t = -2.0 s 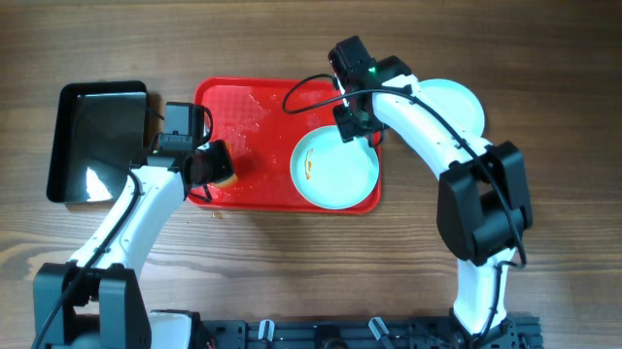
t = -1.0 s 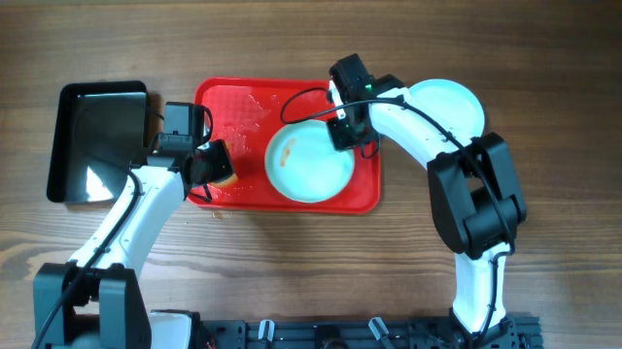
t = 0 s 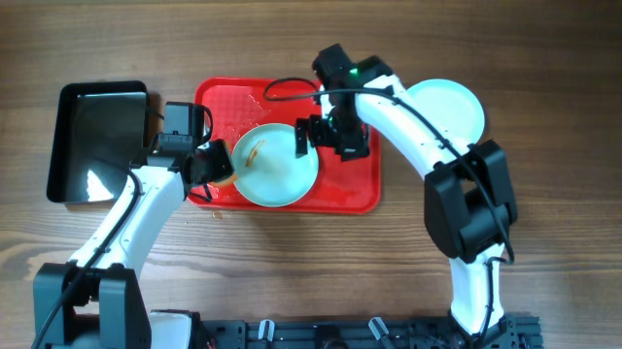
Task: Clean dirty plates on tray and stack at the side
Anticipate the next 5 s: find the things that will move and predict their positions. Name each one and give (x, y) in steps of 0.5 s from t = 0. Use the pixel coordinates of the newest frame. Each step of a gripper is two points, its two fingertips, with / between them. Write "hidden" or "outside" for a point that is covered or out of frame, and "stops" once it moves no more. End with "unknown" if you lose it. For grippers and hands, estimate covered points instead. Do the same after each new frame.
orange and green sponge: (223, 173) (223, 173) (229, 162) (243, 155) (261, 153) (270, 151) (277, 157) (279, 159) hidden (271, 147) (267, 154)
robot's left gripper: (220, 162)/(220, 162) (220, 162)/(220, 162) (220, 160)/(220, 160) (245, 152)/(245, 152) (257, 151)/(257, 151) (271, 148)/(271, 148) (285, 156)/(285, 156) (257, 151)/(257, 151) (233, 139)/(233, 139) (266, 142)/(266, 142) (267, 150)/(267, 150)
robot's right gripper: (297, 157)/(338, 159) (308, 175)/(329, 180) (306, 179)/(317, 182) (311, 171)/(312, 171) (322, 155)/(323, 155) (321, 156)/(321, 156) (320, 157)/(321, 157) (320, 159)/(320, 159) stops

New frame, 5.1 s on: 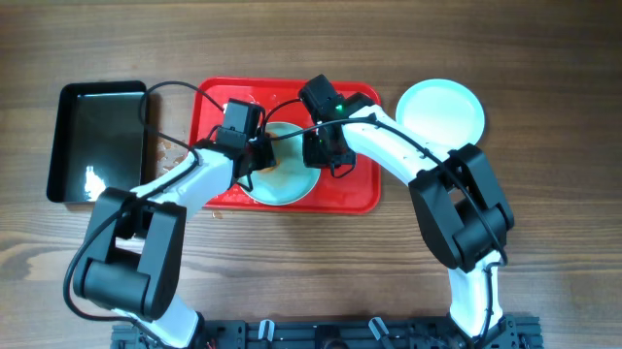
light blue plate with sauce stain: (278, 163) (272, 165) (284, 165) (321, 86) (319, 74) (326, 67) (363, 74) (392, 97) (393, 94) (409, 65) (357, 54)
orange and green sponge: (265, 155) hidden hidden (241, 170) (240, 173) (239, 175) (239, 175) (238, 175) (242, 174) stops
robot's left gripper: (261, 152)/(261, 152) (221, 151)/(221, 151) (200, 141)/(201, 141) (236, 162)/(237, 162) (239, 161)/(239, 161) (236, 161)/(242, 160) (223, 162)/(250, 157) (227, 158)/(248, 154) (239, 168)/(239, 167) stops
robot's right gripper: (320, 163)/(320, 163) (315, 166)/(315, 166) (328, 162)/(328, 162) (368, 77)/(368, 77) (360, 63)/(361, 63) (355, 65)/(356, 65) (409, 66)/(410, 66) (436, 102)/(436, 102) (436, 100)/(437, 100) (459, 70)/(459, 70) (399, 59)/(399, 59)

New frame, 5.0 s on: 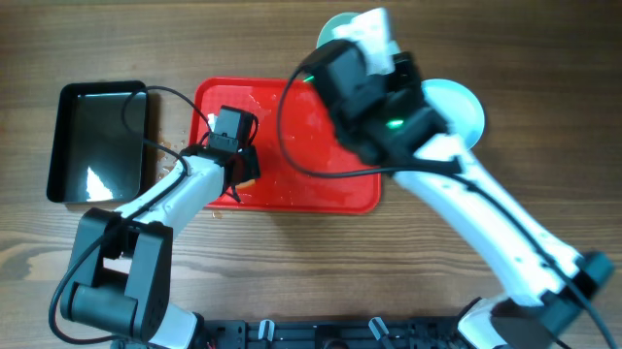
light blue plate with sauce stain: (357, 54) (382, 65) (408, 76) (428, 97) (440, 113) stops
orange and green sponge: (243, 172) (243, 172) (243, 172) (243, 172) (245, 167) (204, 158) (106, 158) (94, 169) hidden hidden hidden
robot's left gripper: (240, 164)/(240, 164) (240, 165)/(240, 165) (240, 165)/(240, 165) (241, 165)/(241, 165) (241, 164)/(241, 164) (211, 116)/(211, 116) (87, 143)/(87, 143) (82, 144)/(92, 127) (102, 113)/(131, 82) (165, 153)/(198, 126) (169, 154)/(201, 125)
robot's right gripper: (399, 59)/(399, 59) (367, 69)/(367, 68) (441, 77)/(441, 77) (483, 115)/(483, 115) (463, 105)/(499, 130) (367, 123)/(403, 136) (273, 167)/(314, 164) (233, 201)/(275, 188) (278, 164)/(328, 152) (368, 182)/(427, 171) (359, 182)/(418, 170)

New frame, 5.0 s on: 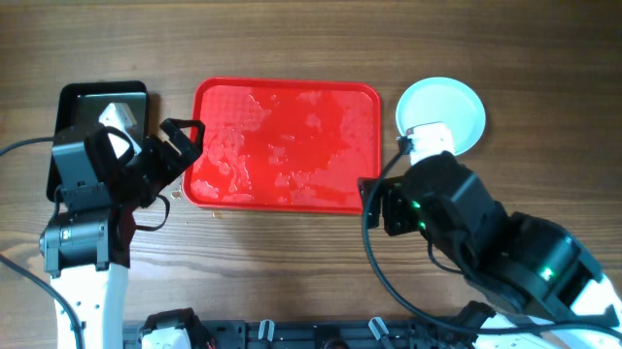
robot's left gripper: (169, 154)/(201, 125) (173, 156)/(204, 125) (174, 156)/(204, 126) (174, 156)/(205, 126) (174, 156)/(205, 126) (174, 156)/(205, 126) (174, 156)/(205, 126) (174, 156)/(205, 126) (174, 156)/(205, 126) (187, 177)/(222, 152) (192, 192)/(229, 184)
robot's right gripper: (359, 182)/(418, 170) (415, 133)/(474, 136) (432, 170)/(479, 167) (427, 183)/(474, 171) (429, 183)/(479, 170) (436, 177)/(488, 167) (439, 180)/(493, 174) stops

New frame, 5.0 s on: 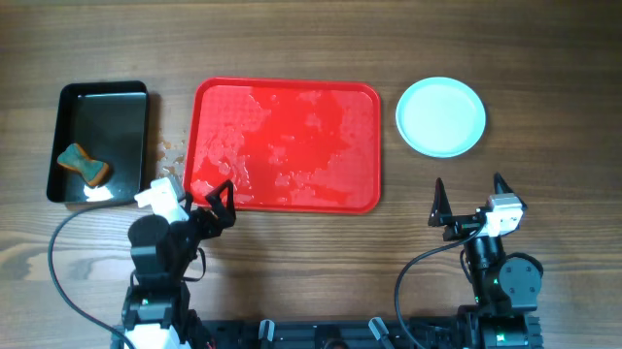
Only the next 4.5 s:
robot's left gripper: (192, 192)/(229, 184) (187, 190)/(228, 188) (180, 187)/(224, 188) (170, 181)/(221, 188) (153, 184)/(206, 184) stops

